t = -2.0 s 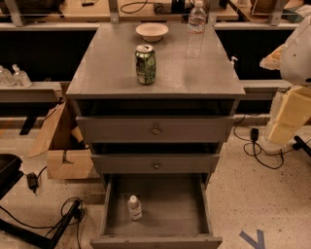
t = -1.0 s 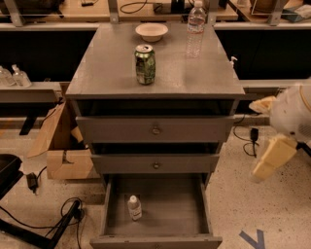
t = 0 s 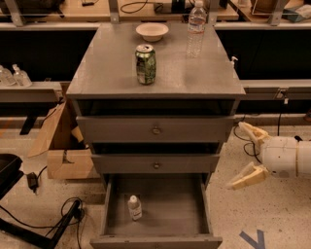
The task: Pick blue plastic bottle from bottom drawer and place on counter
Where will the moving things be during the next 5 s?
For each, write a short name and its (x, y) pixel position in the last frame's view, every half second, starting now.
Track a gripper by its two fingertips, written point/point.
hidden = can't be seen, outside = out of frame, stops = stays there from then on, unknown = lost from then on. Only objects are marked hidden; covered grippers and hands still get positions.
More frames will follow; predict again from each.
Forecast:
robot gripper: (228, 187)/(240, 124) (214, 191)/(226, 132) (200, 196)/(212, 140) (185, 202)/(197, 150) (173, 209)/(184, 162) (165, 214)/(176, 169) (163, 216)/(173, 171) (152, 218)/(159, 176) (144, 217)/(148, 176) (139, 218)/(142, 179) (137, 220)/(138, 182)

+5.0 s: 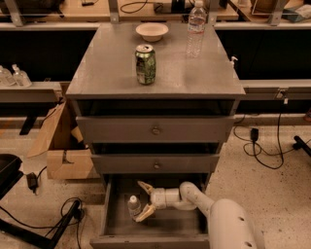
clear plastic bottle with white label: (135, 208) (135, 208) (133, 208) (133, 207) (137, 205) (141, 203) (146, 201) (155, 190) (157, 185) (149, 176) (131, 155)
robot gripper: (137, 220)/(138, 182) (132, 224)/(133, 187) (128, 221)/(128, 193) (125, 216)/(126, 196) (128, 212)/(129, 193) (131, 208)/(132, 191) (135, 205)/(138, 187) (143, 194)/(146, 175) (144, 188)/(148, 169) (134, 179)/(139, 159) (113, 156)/(122, 135)

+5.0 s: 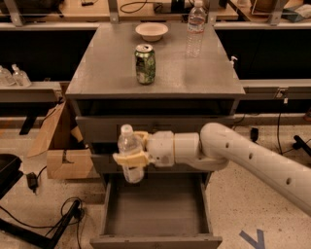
clear plastic bottle with white label: (131, 155) (115, 122) (101, 80) (93, 50) (91, 44) (86, 35) (74, 27) (74, 38) (85, 39) (102, 35) (119, 32)
robot gripper: (113, 156)/(122, 135) (95, 121)/(106, 103) (78, 76)/(93, 60) (68, 44)/(85, 30) (67, 37)/(84, 24) (62, 27)/(80, 15) (50, 17)/(71, 7) (52, 27)/(75, 18) (65, 28)/(88, 21) (83, 25)/(106, 19) (102, 22)/(124, 17)

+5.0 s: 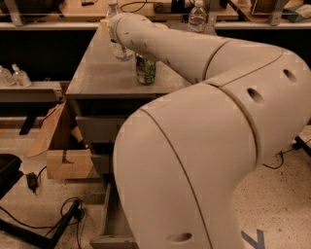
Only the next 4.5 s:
clear plastic bottle with white label: (119, 32) (111, 32) (107, 32) (104, 31) (102, 32) (103, 36) (104, 40) stops
robot gripper: (102, 22)/(124, 17) (95, 23)/(117, 17) (90, 23)/(113, 17) (87, 22)/(110, 16) (86, 23)/(108, 18) (86, 27)/(109, 22) (87, 30)/(110, 25) (87, 30)/(110, 25) (87, 30)/(111, 25) (77, 34)/(117, 27)

